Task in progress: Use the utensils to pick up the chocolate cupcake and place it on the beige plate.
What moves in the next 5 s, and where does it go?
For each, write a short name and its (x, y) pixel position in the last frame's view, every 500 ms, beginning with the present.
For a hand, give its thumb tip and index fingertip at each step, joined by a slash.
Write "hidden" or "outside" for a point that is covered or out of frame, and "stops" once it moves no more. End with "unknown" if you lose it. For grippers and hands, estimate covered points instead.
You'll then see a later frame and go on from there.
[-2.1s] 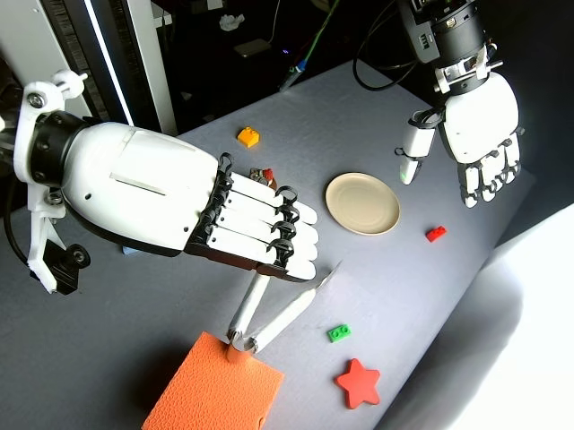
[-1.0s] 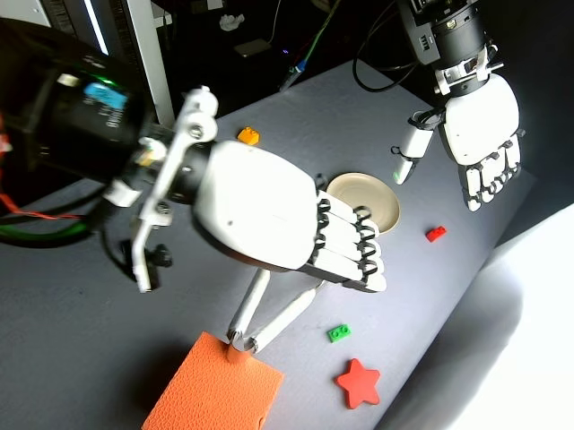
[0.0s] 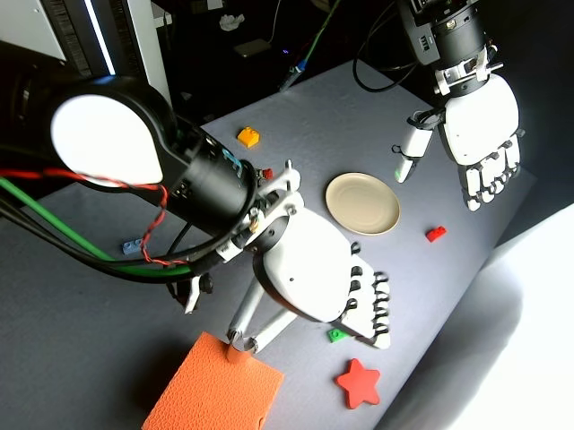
left robot hand: (283, 278)/(381, 284) (262, 278)/(357, 288) (257, 276)/(352, 286) (252, 287)/(341, 300) (250, 291)/(336, 305) (249, 293)/(333, 307) (252, 288)/(333, 304) (254, 287)/(329, 304) (256, 287)/(319, 302) (258, 287)/(312, 300) (259, 287)/(306, 298)

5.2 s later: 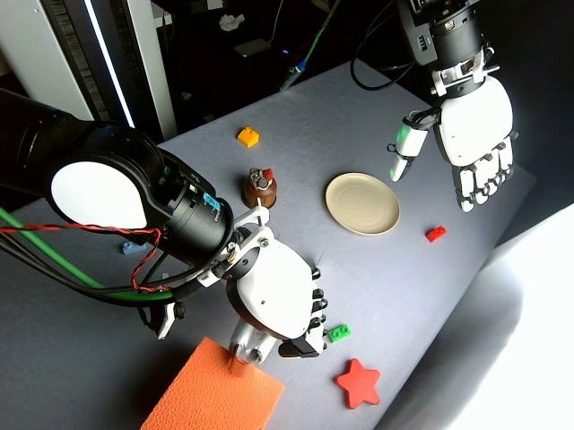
metal tongs: (273, 302) (271, 285) (274, 254) (274, 211) (264, 201) (263, 204) (263, 210) (259, 219) (255, 228) (251, 231) (261, 230)
left robot hand: (260, 287)/(304, 297) (259, 270)/(304, 280) (261, 238)/(307, 248) (258, 196)/(303, 202) (246, 188)/(288, 193) (246, 193)/(287, 197) (245, 200)/(286, 203) (241, 208)/(281, 211) (237, 217)/(276, 218) (235, 220)/(271, 220) (247, 220)/(283, 218)

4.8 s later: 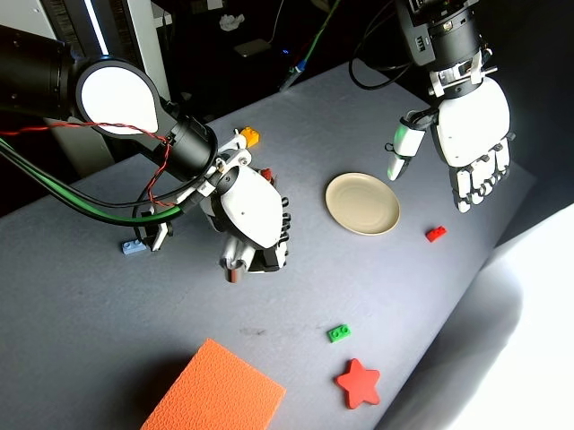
metal tongs: (248, 230) (281, 229) (313, 227) (345, 226) (362, 219) (373, 223) (374, 228) (369, 231) (368, 231) stops
left robot hand: (234, 220)/(269, 219) (266, 219)/(303, 216) (298, 217)/(337, 214) (330, 216)/(370, 211) (345, 214)/(384, 207) (356, 218)/(393, 210) (357, 222)/(394, 214) (352, 224)/(389, 216) stops

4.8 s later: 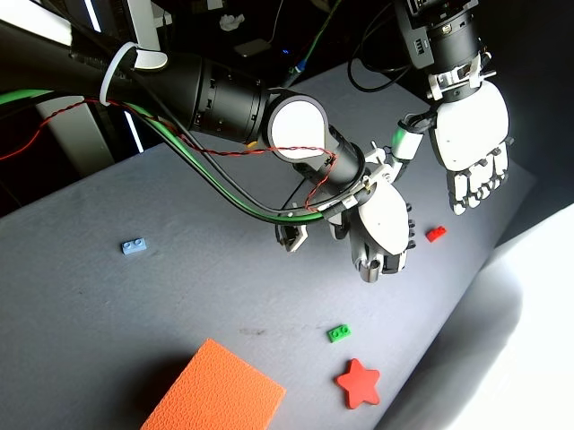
metal tongs: (368, 233) (363, 237) (361, 240) (361, 241) (360, 242) (359, 243) (357, 242) stops
left robot hand: (351, 226)/(388, 218) (347, 228)/(385, 223) (345, 229)/(383, 226) (344, 229)/(382, 228) (343, 231)/(382, 229) (343, 232)/(382, 230) (342, 229)/(380, 228) stops

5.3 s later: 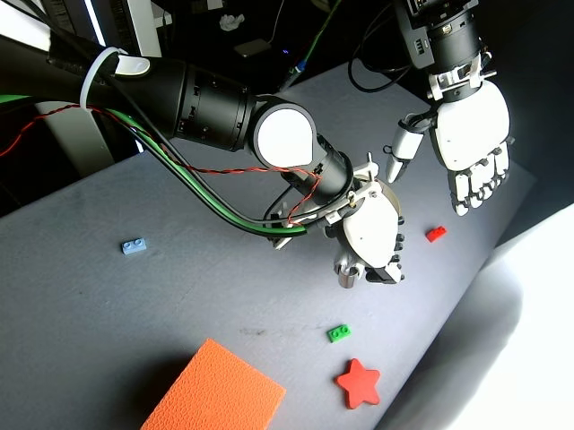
metal tongs: (354, 241) (355, 240) (356, 238) (361, 232) (354, 223) (324, 218) (288, 223) (255, 228) (250, 230) (256, 228) (265, 233)
left robot hand: (340, 227)/(381, 228) (340, 226)/(382, 228) (339, 225)/(386, 229) (343, 219)/(392, 225) (335, 211)/(386, 216) (305, 205)/(357, 210) (270, 212)/(322, 216) (237, 218)/(290, 222) (229, 223)/(288, 226) (225, 222)/(295, 227) (220, 223)/(293, 233)

